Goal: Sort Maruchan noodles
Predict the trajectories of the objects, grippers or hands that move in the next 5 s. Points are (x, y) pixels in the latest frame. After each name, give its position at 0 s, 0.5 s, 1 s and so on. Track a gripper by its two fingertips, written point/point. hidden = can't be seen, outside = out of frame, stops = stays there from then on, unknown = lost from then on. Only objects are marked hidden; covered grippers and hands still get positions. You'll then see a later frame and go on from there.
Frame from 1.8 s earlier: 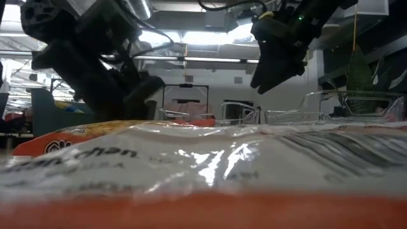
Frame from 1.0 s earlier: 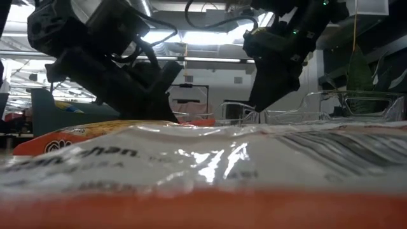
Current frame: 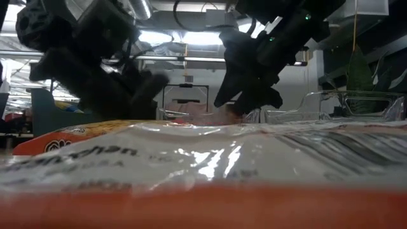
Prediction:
red and white ramen packet: (207, 122) (199, 120) (197, 120) (200, 120) (200, 118) (205, 99) (248, 95) (291, 92) (300, 107) (301, 114) (300, 116)
robot's left gripper: (162, 161)/(162, 161) (160, 165)/(160, 165) (160, 165)/(160, 165) (160, 165)/(160, 165) (166, 160)/(166, 160) (173, 105)/(173, 105) (175, 73)/(175, 73) (170, 86)/(170, 86) stops
robot's right gripper: (215, 107)/(226, 117) (199, 96)/(210, 109) (195, 101)/(204, 112) (189, 111)/(198, 123) (193, 112)/(196, 117) (202, 83)/(205, 88) (252, 47)/(254, 50) (297, 76)/(296, 74) (296, 98)/(294, 97) (298, 104)/(295, 104) (298, 111)/(292, 111)

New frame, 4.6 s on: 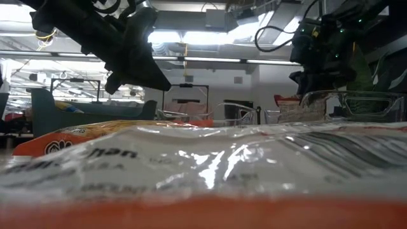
red and cream ramen packet: hidden hidden hidden hidden hidden hidden hidden (304, 111) (277, 106) (270, 104) (269, 105)
robot's left gripper: (170, 87)/(170, 87) (170, 87)/(170, 87) (170, 87)/(170, 87) (186, 61)/(186, 61) (200, 45)/(200, 45) (254, 68)/(254, 68) (255, 132)/(255, 132) (237, 157)/(237, 157) (230, 166)/(230, 166) stops
robot's right gripper: (299, 106)/(296, 106) (299, 113)/(292, 112) (281, 90)/(279, 88) (279, 9)/(271, 30) outside/(386, 18) (358, 40)/(375, 66) (336, 54)/(357, 81) (299, 78)/(323, 97) (277, 48)/(298, 71) (308, 35)/(278, 41) (291, 74)/(262, 75)

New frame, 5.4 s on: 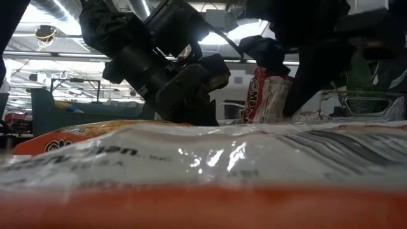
red and cream ramen packet: (267, 105) (272, 88) (280, 23) (326, 57) (333, 80) (342, 96) (340, 107) (331, 106) (333, 107) (347, 111) (356, 114)
robot's left gripper: (231, 165)/(231, 165) (227, 129)/(227, 129) (218, 35)/(218, 35) (213, 40)/(213, 40) (207, 48)/(207, 48) (204, 58)/(204, 58) (203, 60)/(203, 60) (203, 60)/(203, 60) stops
robot's right gripper: (288, 115)/(263, 110) (276, 90)/(268, 90) (282, 19)/(278, 19) (336, 50)/(328, 48) (346, 77)/(337, 72) (351, 98)/(342, 93) (349, 108)/(339, 102) (339, 103)/(314, 83) (343, 101)/(323, 83) (341, 78)/(326, 68) (363, 80)/(341, 82)

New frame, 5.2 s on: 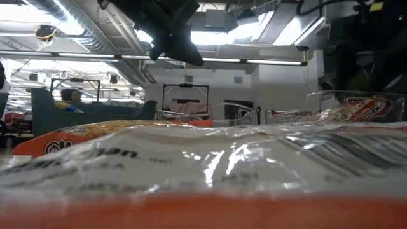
red and cream ramen packet: (356, 114) (356, 115) (354, 116) (353, 116) (351, 116) (342, 121) (318, 123) (315, 123) stops
clear plastic bin: (353, 114) (353, 114) (353, 114) (353, 114) (353, 114) (353, 114) (326, 115) (322, 115) stops
robot's left gripper: (202, 63)/(202, 63) (201, 65)/(201, 65) (201, 65)/(201, 65) (200, 65)/(200, 65) (201, 65)/(201, 65) (201, 65)/(201, 65) (201, 65)/(201, 65) (192, 23)/(192, 23) (209, 18)/(209, 18) (211, 7)/(211, 7) (209, 9)/(209, 8)
robot's right gripper: (365, 98)/(338, 94) (359, 117)/(331, 109) (344, 122)/(321, 111) (324, 117)/(317, 113) (336, 84)/(336, 84) (345, 116)/(345, 116) (307, 111)/(307, 111) (342, 54)/(342, 54) outside outside (299, 121)/(328, 140)

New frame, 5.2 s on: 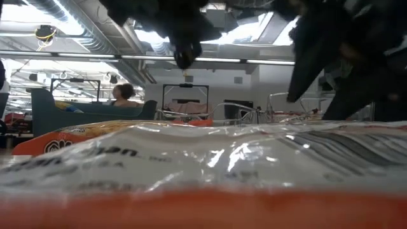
red and yellow ramen packet: hidden hidden hidden hidden hidden hidden hidden hidden (283, 122) (276, 118) (276, 90)
orange ramen packet: (105, 139) (105, 139) (105, 139) (105, 139) (105, 139) (105, 139) (104, 139) (104, 139) (93, 142) (86, 144) (86, 144)
robot's left gripper: (217, 33)/(217, 33) (246, 102)/(246, 102) (256, 115)/(256, 115) (258, 127)/(258, 127) (257, 141)/(257, 141) (246, 162)/(246, 162) (241, 167)/(241, 167) (237, 171)/(237, 171) (234, 174)/(234, 174) (234, 174)/(234, 174) (234, 131)/(234, 131)
robot's right gripper: (292, 102)/(322, 127) (323, 99)/(359, 121) (310, 118)/(346, 139) (309, 117)/(345, 138) (308, 116)/(343, 138) (300, 105)/(333, 128) (293, 113)/(326, 135) (309, 113)/(348, 138) (277, 135)/(311, 163) (247, 110)/(267, 133) (258, 100)/(270, 111)

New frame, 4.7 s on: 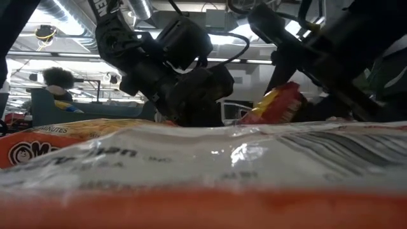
red and yellow ramen packet: (272, 114) (284, 72) (311, 43) (318, 78) (325, 112) (330, 117) stops
robot's left gripper: (234, 172)/(234, 172) (229, 88)/(229, 88) (224, 36)/(224, 36) (223, 43)/(223, 43) (222, 47)/(222, 47) (195, 56)/(195, 56) outside (91, 9)/(91, 9) (107, 69)/(107, 69) (71, 85)/(71, 85) (60, 135)/(60, 135)
robot's right gripper: (250, 123)/(264, 137) (267, 52)/(277, 62) (300, 36)/(303, 42) (325, 80)/(321, 84) (331, 116)/(324, 118) (336, 98)/(312, 105) outside/(245, 21) outside/(209, 10) outside/(198, 32) (159, 21)/(171, 60) (159, 40)/(172, 75)

